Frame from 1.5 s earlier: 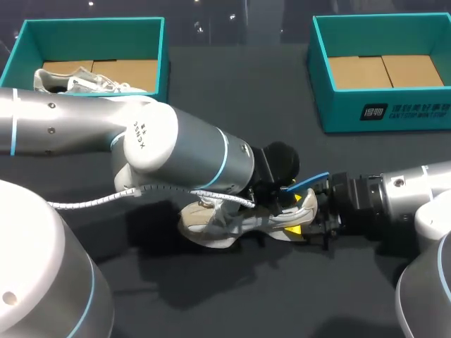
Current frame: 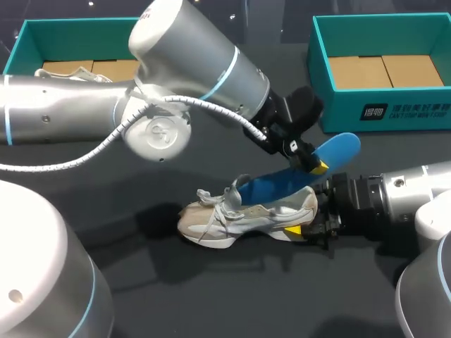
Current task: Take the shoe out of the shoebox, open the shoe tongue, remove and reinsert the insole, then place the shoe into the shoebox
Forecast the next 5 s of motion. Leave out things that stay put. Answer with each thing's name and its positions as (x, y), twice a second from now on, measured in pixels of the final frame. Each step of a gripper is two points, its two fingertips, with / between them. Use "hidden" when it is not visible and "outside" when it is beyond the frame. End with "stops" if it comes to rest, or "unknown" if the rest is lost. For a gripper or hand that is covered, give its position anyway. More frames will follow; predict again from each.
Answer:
blue and black insole: (290, 176) (289, 157) (287, 138) (283, 123) (266, 123) (252, 125) (233, 132) (230, 136) (227, 140) stops
robot's left gripper: (324, 169)/(324, 170) (324, 167)/(325, 168) (332, 137)/(333, 139) (305, 104)/(305, 105) (293, 104)/(294, 105) (276, 101)/(276, 102) (250, 105)/(251, 106) (245, 112)/(245, 113) (245, 116)/(246, 117) stops
robot's right gripper: (285, 231)/(285, 202) (285, 231)/(285, 202) (286, 231)/(285, 202) (286, 231)/(285, 202) (286, 231)/(285, 202) (286, 231)/(285, 202) (286, 231)/(285, 202) (286, 231)/(285, 202) (286, 231)/(285, 202) (294, 233)/(294, 201) (311, 226)/(310, 197)

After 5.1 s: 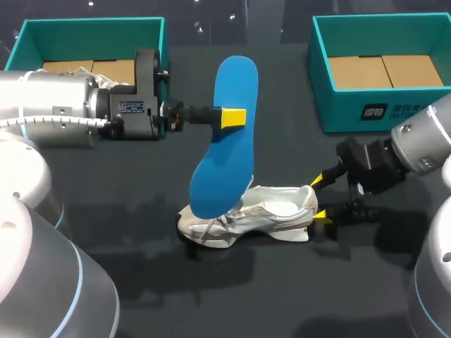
white and beige sneaker: (248, 217) (248, 217) (248, 217) (248, 217) (248, 217) (248, 217) (248, 217) (248, 217) (247, 215) (245, 208) (243, 201)
robot's right gripper: (314, 222)/(312, 193) (319, 204)/(318, 175) (319, 204)/(315, 173) (317, 203)/(313, 170) (305, 188)/(299, 156) (284, 190)/(278, 159) (275, 200)/(270, 170) (268, 205)/(265, 185) (265, 199)/(264, 198) (262, 194)/(262, 193) (259, 187)/(260, 186)

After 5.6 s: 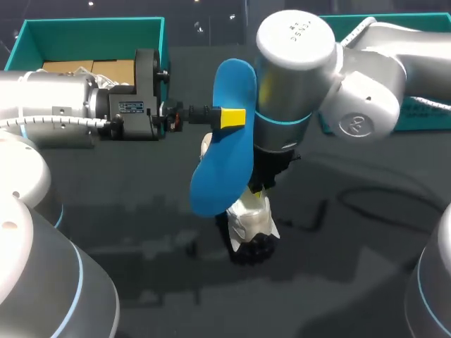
white and beige sneaker: (240, 192) (245, 195) (249, 198) (252, 197) (254, 192) stops
blue and black insole: (225, 141) (225, 141) (225, 140) (225, 140) (225, 140) (225, 140) (225, 140) (225, 140) (225, 140) (227, 120) (222, 101)
robot's left gripper: (245, 116)/(245, 117) (244, 117)/(244, 117) (244, 116)/(245, 117) (244, 116)/(245, 117) (244, 116)/(245, 117) (244, 116)/(245, 117) (244, 116)/(245, 117) (244, 116)/(245, 117) (244, 116)/(245, 117) (243, 107)/(243, 109) (233, 99)/(233, 101)
robot's right gripper: (256, 195)/(257, 194) (256, 204)/(258, 203) (262, 203)/(264, 203) (269, 196)/(270, 196) (270, 195)/(272, 194) (269, 198)/(271, 197) (263, 198)/(269, 197) (247, 190)/(280, 185) (254, 174)/(286, 169) (260, 156)/(289, 156) (276, 136)/(298, 143)

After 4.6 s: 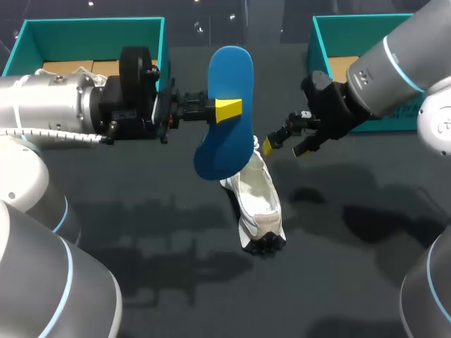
blue and black insole: (227, 115) (220, 105) (212, 117) (212, 109) (215, 96) (221, 94) (228, 105) (232, 108) (237, 113) (240, 116) (242, 116)
robot's left gripper: (242, 104)/(242, 106) (231, 100)/(231, 103) (219, 126)/(219, 129) (218, 126)/(218, 128) (220, 126)/(219, 128) (235, 127)/(235, 128) (243, 129)/(242, 131) (246, 132)/(246, 134) (252, 137)/(252, 139) stops
robot's right gripper: (264, 152)/(291, 154) (279, 133)/(298, 142) (286, 119)/(299, 136) (287, 109)/(295, 129) (286, 93)/(292, 116) (272, 93)/(278, 115) (268, 92)/(274, 112) (262, 92)/(266, 116) (244, 99)/(248, 117) (239, 107)/(241, 117) (236, 113)/(237, 116)

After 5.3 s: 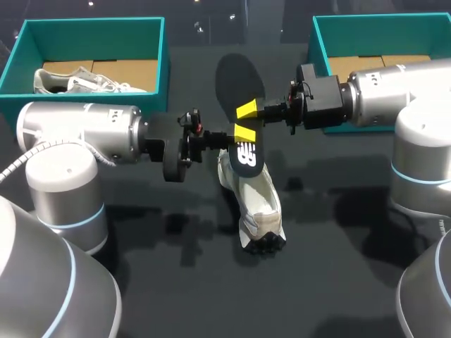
blue and black insole: (242, 114) (242, 121) (243, 127) (243, 131) stops
robot's left gripper: (255, 139)/(255, 140) (232, 123)/(231, 142) (202, 108)/(196, 131) (201, 101)/(191, 124) (211, 74)/(189, 99) (228, 53)/(195, 73) (251, 45)/(212, 61) (260, 48)/(217, 57) (276, 59)/(230, 62) (275, 67)/(228, 62) (264, 57)/(217, 63)
robot's right gripper: (236, 114)/(236, 116) (238, 123)/(238, 124) (238, 130)/(238, 131) stops

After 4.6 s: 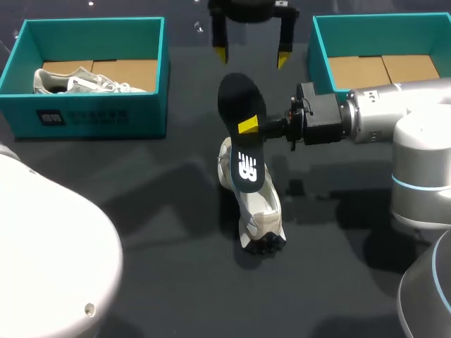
blue and black insole: (243, 131) (243, 131) (243, 131) (243, 131) (243, 131) (243, 131) (241, 130) (235, 132) (232, 133) (229, 133) (226, 133)
robot's left gripper: (275, 65)/(228, 62) (259, 57)/(212, 65) (229, 64)/(187, 81) (218, 68)/(188, 94) (206, 78)/(188, 110) (195, 83)/(186, 118) (195, 87)/(189, 122) (212, 102)/(208, 132) (221, 111)/(220, 130) (229, 114)/(228, 128) (231, 116)/(230, 125)
robot's right gripper: (238, 129)/(238, 131) (238, 130)/(238, 131) (238, 130)/(238, 131) (238, 130)/(238, 131) (238, 130)/(238, 131) (238, 130)/(238, 131) (236, 127)/(236, 129) (230, 128)/(230, 130) (222, 128)/(222, 130) (218, 128)/(218, 130) (218, 130)/(218, 132)

